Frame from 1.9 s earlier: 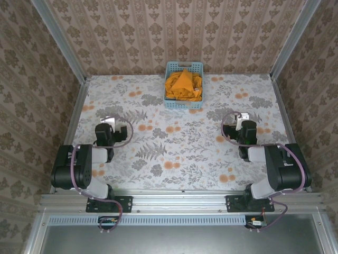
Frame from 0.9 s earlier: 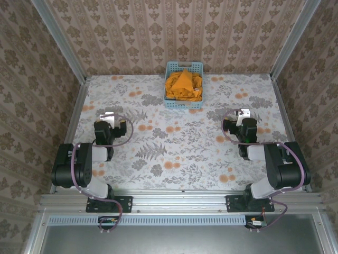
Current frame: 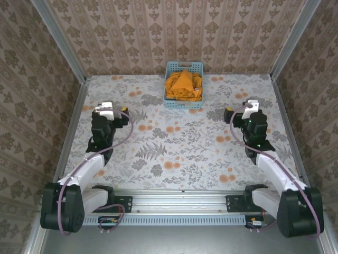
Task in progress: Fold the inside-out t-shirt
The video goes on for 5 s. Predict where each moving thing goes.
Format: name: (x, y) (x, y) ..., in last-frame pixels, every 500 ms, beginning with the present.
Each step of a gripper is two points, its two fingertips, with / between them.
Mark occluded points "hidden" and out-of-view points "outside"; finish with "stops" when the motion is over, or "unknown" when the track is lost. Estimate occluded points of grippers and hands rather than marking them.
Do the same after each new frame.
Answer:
light blue plastic basket: (184, 85) (184, 85) (184, 85) (184, 85) (184, 85) (193, 87) (215, 90) (238, 94) (247, 96) stops
orange t-shirt: (184, 86) (184, 86) (184, 86) (184, 86) (184, 86) (193, 88) (215, 91) (237, 94) (230, 105) (205, 121) (180, 137)
robot's left gripper: (103, 109)/(123, 108) (99, 113)/(115, 104) (121, 118)/(136, 111) (128, 123)/(143, 118) (129, 121)/(144, 116) (128, 122)/(143, 116) (127, 122)/(143, 117) (127, 124)/(142, 119) (128, 125)/(144, 120) (128, 122)/(143, 117) (122, 122)/(138, 117)
robot's right gripper: (229, 108)/(249, 108) (231, 102)/(248, 107) (196, 88)/(213, 91) (180, 83)/(197, 85) (181, 87)/(193, 89) (206, 98)/(210, 99) (249, 102)/(251, 103) (257, 95)/(258, 96) (251, 76)/(252, 77) (213, 64)/(214, 63) (184, 96)/(185, 96)

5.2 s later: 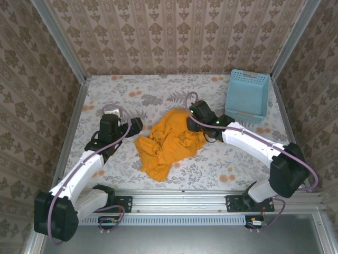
orange t-shirt: (170, 143) (170, 143) (169, 143) (167, 133) (164, 128) (163, 132) (158, 131) (152, 126) (157, 117) (158, 120) (161, 119)
robot's left gripper: (122, 126)/(139, 121) (142, 140)/(158, 139) (150, 138)/(153, 138) (133, 113)/(133, 113) (115, 99)/(115, 99) (121, 108)/(121, 108) (117, 110)/(117, 110) (101, 105)/(102, 104) (116, 118)/(117, 118) stops
robot's right gripper: (190, 121)/(199, 120) (198, 125)/(212, 126) (191, 133)/(199, 133) (205, 114)/(205, 114) (223, 101)/(224, 101) (215, 123)/(217, 123) (195, 138)/(209, 139) (199, 102)/(199, 102) (191, 97)/(203, 97) (161, 147)/(171, 143) (158, 153)/(165, 151)

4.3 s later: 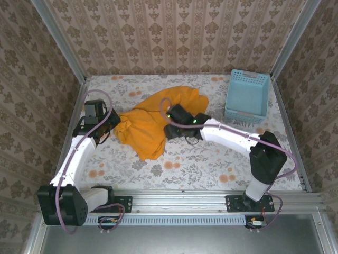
orange t-shirt: (158, 120) (158, 120) (165, 117) (170, 118) (173, 121) (174, 121) (176, 121) (176, 121) (177, 121) (177, 119) (174, 126)
robot's left gripper: (117, 117)/(117, 117) (116, 119)/(116, 119) (116, 120)/(116, 120) (132, 128)/(138, 125) (134, 146)/(148, 145) (139, 153)/(151, 154) (126, 142)/(126, 142) (147, 146)/(160, 149) (152, 149)/(161, 154) (142, 137)/(142, 137) (117, 112)/(117, 112)
robot's right gripper: (170, 131)/(181, 127) (158, 154)/(168, 150) (164, 148)/(165, 147) (207, 128)/(207, 128) (208, 132)/(208, 132) (208, 132)/(208, 132) (218, 128)/(218, 128) (216, 129)/(217, 129) (216, 128)/(217, 128) (219, 127)/(220, 127) (230, 111)/(231, 111)

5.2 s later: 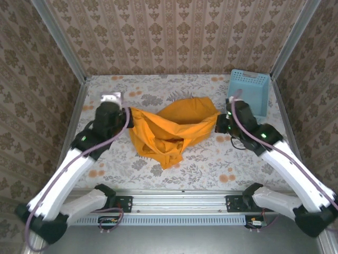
orange t-shirt: (173, 130) (172, 118) (171, 106) (170, 99) (169, 108) (169, 112) stops
robot's left gripper: (127, 109)/(127, 109) (127, 67)/(128, 67) (114, 33)/(115, 32) (137, 127)/(137, 127) (130, 137)/(130, 137) (126, 127)/(139, 125) (160, 124)/(175, 132) (169, 129)/(181, 137) (173, 130)/(173, 130) (175, 120)/(175, 120) (176, 117)/(176, 117)
robot's right gripper: (220, 118)/(220, 118) (211, 69)/(211, 69) (218, 40)/(219, 40) (213, 131)/(214, 131) (223, 134)/(224, 134) (216, 115)/(217, 115) (216, 117)/(217, 117) (217, 119)/(218, 120) (219, 119)/(219, 119) (219, 118)/(224, 120) (188, 135)/(196, 134)

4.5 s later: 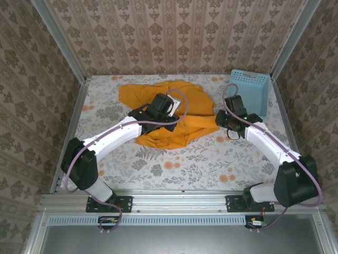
orange t-shirt: (170, 113) (171, 112) (171, 112) (172, 111) (175, 113) (174, 116) (173, 112) (167, 113) (164, 121) (163, 125) (163, 130)
robot's left gripper: (175, 120)/(175, 120) (176, 117)/(176, 117) (177, 115)/(178, 115) (178, 109)/(178, 109) (181, 99)/(181, 99) (187, 94)/(187, 94) (184, 88)/(185, 88) (159, 73)/(159, 73) (133, 72)/(133, 72) (127, 92)/(128, 91) (125, 105)/(125, 105)
robot's right gripper: (219, 118)/(223, 119) (191, 134)/(199, 133) (167, 138)/(176, 136) (166, 129)/(175, 127) (169, 116)/(178, 116) (168, 109)/(183, 111) (167, 108)/(183, 110) (172, 113)/(178, 113) (173, 130)/(174, 130) (170, 129)/(170, 129) (166, 127)/(166, 127)

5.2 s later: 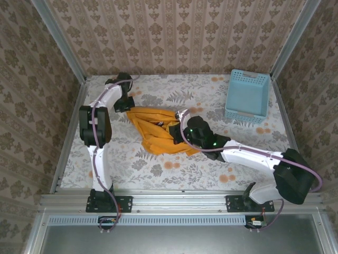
orange t-shirt: (164, 131) (168, 141) (179, 143) (185, 148) (185, 152) (181, 147) (177, 141) (182, 142) (182, 135) (182, 127) (176, 127)
robot's left gripper: (125, 111)/(126, 111) (138, 111)/(145, 109) (145, 124)/(152, 123) (164, 122)/(174, 123) (174, 144)/(183, 146) (163, 135)/(163, 135) (141, 119)/(142, 119) (176, 132)/(182, 133) (185, 133)/(191, 133) (166, 106)/(166, 106) (156, 113)/(156, 113)
robot's right gripper: (169, 126)/(169, 126) (174, 139)/(174, 139) (180, 122)/(180, 122) (190, 134)/(191, 134) (201, 141)/(202, 141) (202, 139)/(202, 139) (195, 119)/(196, 119) (194, 126)/(194, 126) (196, 130)/(196, 129) (211, 115)/(212, 115) (204, 115)/(204, 115)

